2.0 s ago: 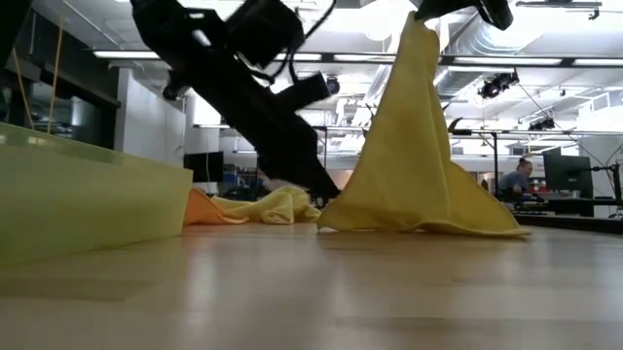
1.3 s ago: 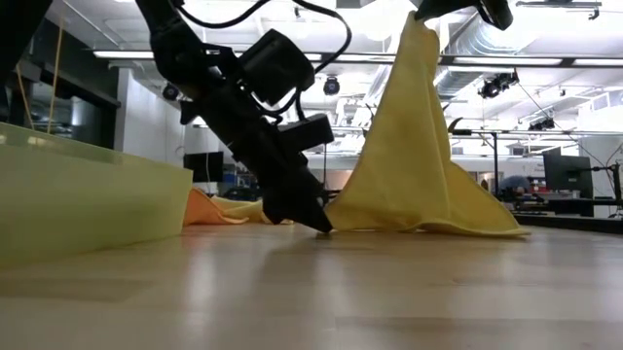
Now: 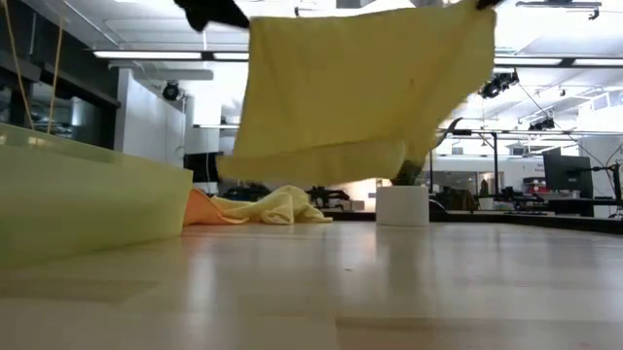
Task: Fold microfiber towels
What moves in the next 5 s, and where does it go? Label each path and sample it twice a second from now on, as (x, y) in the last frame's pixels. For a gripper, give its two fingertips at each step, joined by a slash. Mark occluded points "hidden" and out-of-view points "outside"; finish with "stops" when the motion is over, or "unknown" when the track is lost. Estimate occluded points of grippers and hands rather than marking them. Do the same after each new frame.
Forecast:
yellow microfiber towel: (358, 95) (380, 99) (555, 151) (522, 154) (501, 163) (497, 163) (492, 163) (486, 163) (461, 154) (423, 139) (385, 125)
robot's left gripper: (248, 26)/(248, 26) outside (267, 36)/(267, 36) (362, 102)/(368, 97) (444, 169)/(467, 164) (451, 195)/(476, 197) (456, 208)/(474, 215) (464, 221)/(465, 221) (417, 155)/(417, 155) (323, 40)/(323, 40) (269, 36)/(269, 36)
robot's right gripper: (482, 12)/(482, 12) (509, 26)/(509, 26) (504, 37)/(504, 37) (497, 34)/(497, 34) (496, 33)/(496, 33) (487, 31)/(487, 31) (471, 24)/(471, 24) (469, 24)/(469, 24) (471, 25)/(471, 25) (478, 21)/(478, 21) (485, 47)/(485, 47)

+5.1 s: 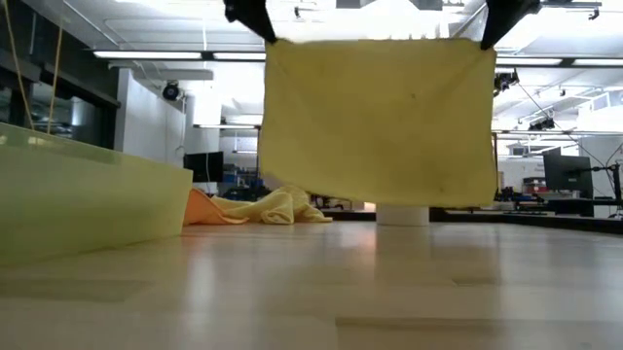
yellow microfiber towel: (378, 122) (379, 136) (380, 151) (387, 169) (395, 188) (399, 195) (403, 199) (402, 204) (397, 209) (396, 214) (405, 219)
robot's left gripper: (267, 42)/(267, 42) (268, 98)/(268, 98) (263, 77)/(263, 77) (244, 134)/(244, 134) (223, 159)/(223, 159) (209, 161)/(209, 161) (244, 161)/(244, 161) (243, 188)/(243, 188) (244, 187)/(244, 187) (242, 185)/(243, 185) (237, 185)/(243, 186)
robot's right gripper: (484, 51)/(484, 51) (485, 83)/(485, 83) (489, 78)/(489, 78) (533, 132)/(533, 132) (586, 158)/(586, 158) outside (559, 158)/(559, 158) (530, 168)/(530, 168) (523, 188)/(523, 188) (525, 197)/(525, 197) (521, 196)/(533, 193)

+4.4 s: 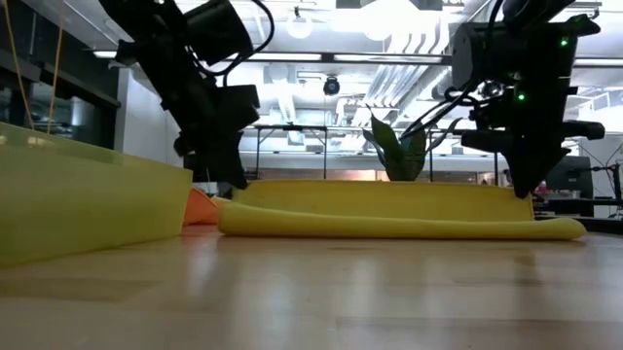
yellow microfiber towel: (394, 213) (404, 218) (413, 223) (417, 226) (417, 226) (428, 221) (463, 200) (493, 191) (465, 200) (447, 213) (446, 218)
robot's left gripper: (244, 185)/(244, 185) (238, 185)/(243, 186) (244, 144)/(251, 141) (280, 45)/(280, 29) (278, 25)/(276, 5) outside outside (263, 49)/(262, 32) (266, 64)/(265, 47) stops
robot's right gripper: (524, 197)/(524, 197) (522, 196)/(529, 194) (531, 179)/(554, 177) (547, 208)/(577, 212) (539, 235)/(571, 242) (543, 225)/(544, 225) (539, 131)/(539, 131) (516, 116)/(516, 116) (434, 144)/(434, 144) (400, 185)/(400, 185) (360, 162)/(382, 174)

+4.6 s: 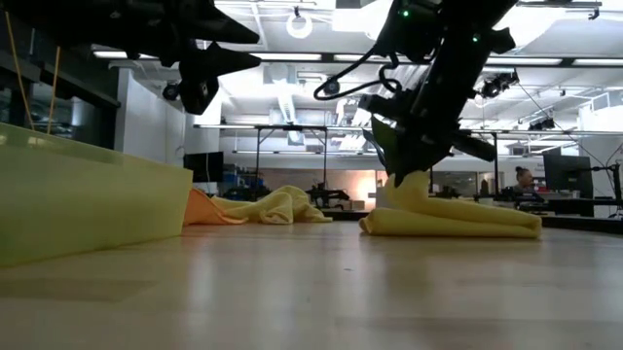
yellow microfiber towel: (445, 216) (447, 219) (448, 221) (448, 221) (448, 221) (453, 218) (416, 172) (382, 151) (338, 137) (314, 125) (306, 121)
robot's left gripper: (266, 64)/(265, 47) (265, 65)/(265, 48) (265, 64)/(265, 47) (270, 45)/(269, 27) (270, 46)/(270, 27) (271, 43)/(271, 25) (276, 3)/outside (295, 12)/outside (313, 47)/(307, 10) (320, 67)/(311, 29) (318, 67)/(307, 33)
robot's right gripper: (398, 188)/(398, 188) (357, 146)/(381, 161) (475, 144)/(501, 147) (489, 218)/(523, 226) (490, 229)/(520, 238) (505, 232)/(505, 232) (433, 121)/(433, 121) (398, 74)/(398, 74) (353, 50)/(353, 50) (341, 40)/(341, 40) (335, 35)/(335, 35)

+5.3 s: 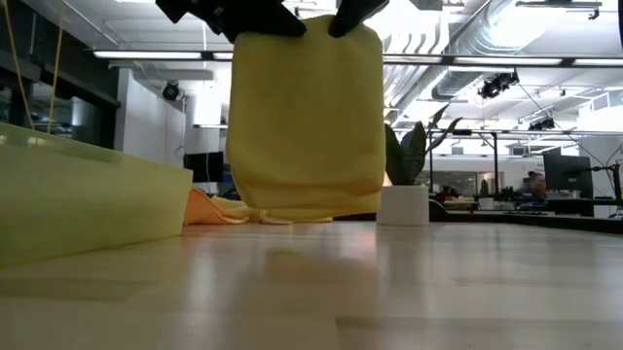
yellow microfiber towel: (306, 121) (282, 136) (198, 44) (65, 54) (16, 40) (32, 78) (48, 124) (58, 142) (65, 161) (70, 185) (70, 185)
robot's left gripper: (315, 57)/(309, 41) (284, 70)/(284, 70) outside outside outside (17, 64)/(17, 64) (68, 110)/(68, 110) (90, 121)/(87, 119) (100, 130)/(85, 119) (134, 91)/(127, 81) (96, 187)/(96, 187)
robot's right gripper: (337, 36)/(337, 36) (349, 22)/(347, 27) (403, 35)/(401, 36) (414, 48)/(416, 51) (412, 58)/(414, 62) (410, 58)/(414, 62) (410, 57)/(414, 62) (404, 53)/(409, 59) stops

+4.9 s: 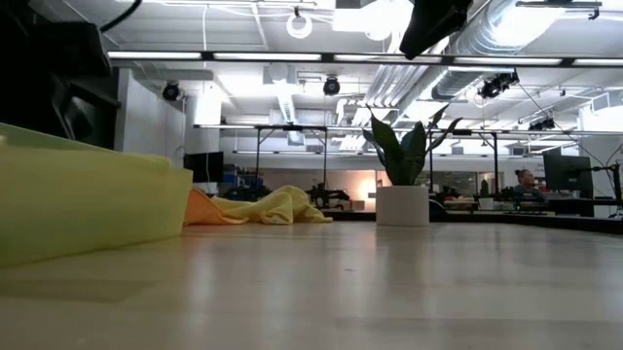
teal microfiber towel: hidden hidden hidden hidden hidden hidden (589, 245) (478, 225) (450, 220) stops
robot's left gripper: (96, 172)/(95, 172) (106, 143)/(106, 143) outside outside outside stops
robot's right gripper: (403, 52)/(408, 58) (402, 52)/(407, 58) (402, 52)/(407, 58) (426, 37)/(428, 55) outside outside outside (337, 222)/(337, 222) (376, 131)/(376, 131) (565, 113)/(565, 113) (606, 204)/(579, 210)

